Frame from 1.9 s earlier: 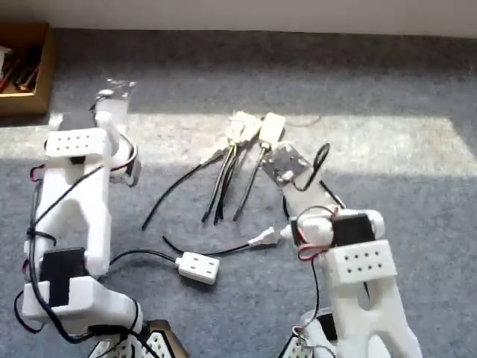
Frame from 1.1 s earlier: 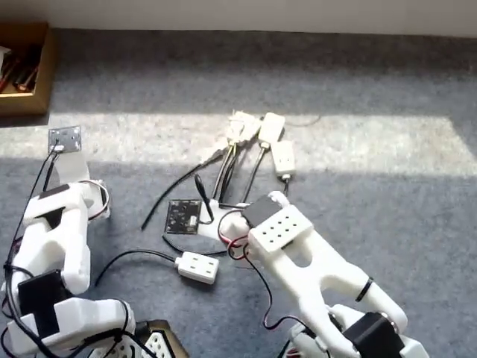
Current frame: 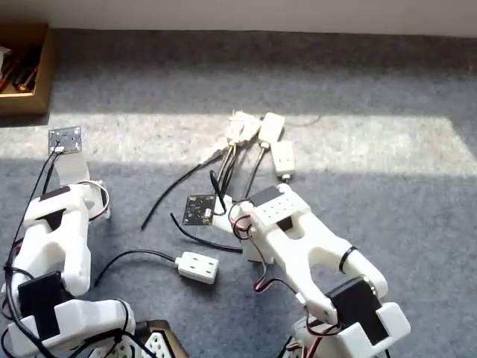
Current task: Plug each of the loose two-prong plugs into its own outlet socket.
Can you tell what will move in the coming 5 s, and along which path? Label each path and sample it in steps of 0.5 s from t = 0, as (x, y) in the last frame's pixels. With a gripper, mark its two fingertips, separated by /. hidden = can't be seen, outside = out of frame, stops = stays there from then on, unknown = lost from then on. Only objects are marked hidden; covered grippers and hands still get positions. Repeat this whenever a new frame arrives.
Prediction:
white two-prong plug with curved black cord: (240, 243) (225, 178) (214, 127) (214, 138) (215, 149) (205, 167) (205, 177) (208, 177) (197, 170) (186, 164) (186, 164)
left gripper: (91, 206)/(100, 205) (78, 161)/(88, 161) (73, 129)/(89, 133) (96, 151)/(137, 169) (120, 173)/(186, 206) (124, 173)/(198, 208) (127, 169)/(200, 202) (134, 171)/(206, 206) (123, 172)/(198, 197) (85, 176)/(161, 177) (69, 187)/(149, 178)
right gripper: (256, 254)/(256, 241) (235, 199)/(242, 192) (218, 156)/(229, 154) (214, 159)/(225, 158) (210, 161)/(221, 162) (198, 179)/(210, 180) (198, 190)/(210, 190) (202, 191)/(216, 189) (208, 192)/(230, 187) (210, 190)/(240, 185) (190, 175)/(219, 172)

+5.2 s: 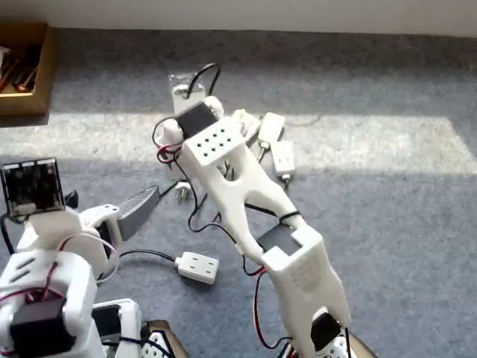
white two-prong plug with curved black cord: (186, 164) (186, 164) (186, 164) (186, 164) (187, 165) (188, 166) (182, 131) (203, 98) (214, 146) (197, 168) (182, 176)
left gripper: (75, 191)/(158, 186) (57, 167)/(138, 163) (2, 190)/(70, 161) (0, 201)/(56, 171) (0, 202)/(51, 172) (0, 202)/(51, 172) (0, 155)/(56, 128) (27, 124)/(115, 117) (72, 202)/(161, 215) (92, 202)/(184, 227) (98, 179)/(194, 216)
right gripper: (178, 167)/(206, 164) (182, 161)/(210, 157) (173, 173)/(200, 167) (174, 176)/(200, 173) (177, 182)/(199, 179) (182, 181)/(195, 180) (185, 151)/(197, 148) (209, 130)/(222, 127) (221, 176)/(233, 173) (205, 198)/(218, 194) (197, 204)/(209, 198)

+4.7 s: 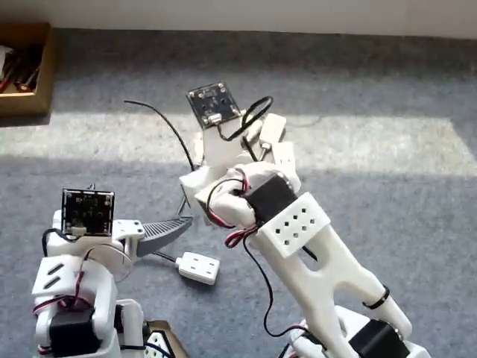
white two-prong plug with curved black cord: (191, 166) (176, 183) (199, 158) (203, 162) (207, 165) (218, 168) (225, 183) (219, 217) (221, 227) (223, 229) (220, 234)
left gripper: (94, 184)/(192, 218) (101, 175)/(195, 216) (104, 168)/(203, 207) (109, 169)/(205, 209) (114, 170)/(206, 210) (111, 173)/(202, 207) (84, 177)/(180, 197) (30, 181)/(136, 177) (4, 151)/(119, 157) (5, 128)/(112, 130) (9, 127)/(107, 118)
right gripper: (200, 196)/(212, 192) (195, 210)/(206, 202) (199, 183)/(212, 181) (202, 188)/(215, 186) (206, 193)/(218, 190) (216, 195)/(228, 192) (220, 207)/(233, 206) (210, 236)/(223, 238) (211, 243)/(224, 246) (213, 244)/(225, 247) (211, 250)/(223, 252)

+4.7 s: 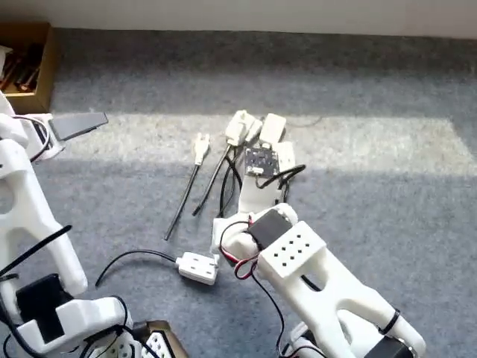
white two-prong plug with curved black cord: (222, 232) (219, 236) (216, 239) (213, 243) (215, 240) (217, 237) (218, 233) (218, 235) (219, 238) (219, 241) (222, 244)
white outlet socket with black cord: (185, 266) (185, 267) (184, 268) (184, 269) (184, 269) (185, 269) (185, 269) (185, 269) (184, 272) (183, 277) (183, 281)
right gripper: (212, 248)/(224, 251) (211, 251)/(223, 254) (209, 255)/(221, 257) (207, 258)/(219, 260) (208, 257)/(220, 259) (208, 255)/(220, 257) (207, 249)/(219, 252) (208, 251)/(220, 254) (209, 255)/(221, 258) (210, 260)/(222, 263) (213, 263)/(224, 266)

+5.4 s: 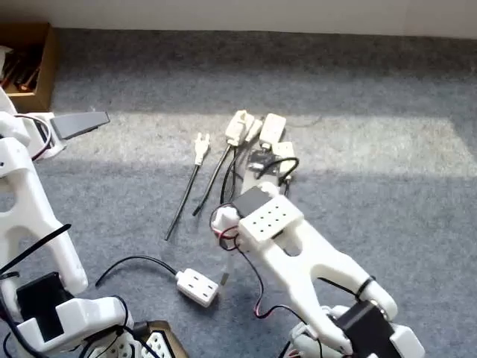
white two-prong plug with curved black cord: (231, 242) (276, 189) (284, 198) (283, 199) (304, 198) (305, 198) (305, 198) (305, 192) (268, 156) (184, 130) (177, 108)
white outlet socket with black cord: (183, 281) (183, 281) (183, 281) (183, 281) (187, 260) (187, 244) (187, 240) stops
left gripper: (11, 127)/(109, 118) (99, 134)/(192, 166) (159, 218)/(151, 307) (188, 257)/(181, 330) (194, 249)/(189, 278) (193, 231)/(192, 260) (188, 222)/(194, 276) (159, 174)/(179, 202) (112, 108)/(126, 123) (153, 100)/(168, 110) (91, 159)/(156, 165)
right gripper: (222, 260)/(234, 263) (274, 211)/(286, 210) (282, 223)/(294, 221) (282, 224)/(294, 222) (300, 222)/(312, 222) (300, 222)/(312, 222) (300, 222)/(312, 222) (300, 216)/(312, 216) (267, 183)/(280, 181) (186, 157)/(198, 154) (178, 136)/(191, 133)

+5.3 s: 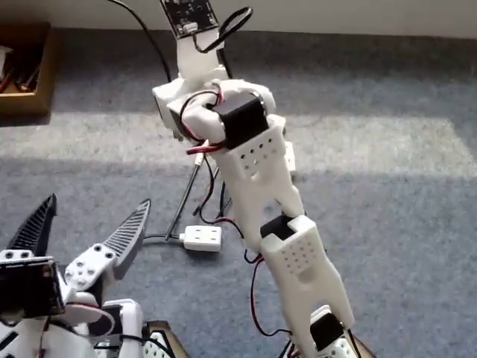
white two-prong plug with curved black cord: (173, 95) (178, 90) (180, 94) (170, 126) (179, 151) (204, 164) (224, 178) (229, 198) (225, 205) (219, 209) (218, 213)
left gripper: (54, 194)/(149, 198) (73, 168)/(161, 171) (76, 152)/(175, 163) (90, 147)/(188, 173) (91, 148)/(188, 175) (80, 149)/(177, 165) (70, 149)/(169, 157) (65, 147)/(165, 154) stops
right gripper: (174, 124)/(186, 120) (180, 120)/(193, 115) (181, 123)/(194, 119) (180, 155)/(193, 149) (191, 177)/(203, 171) (205, 186)/(217, 183) (217, 197)/(229, 196) (220, 216)/(232, 215) (217, 222)/(228, 222) (211, 226)/(223, 226) (210, 230)/(222, 230)

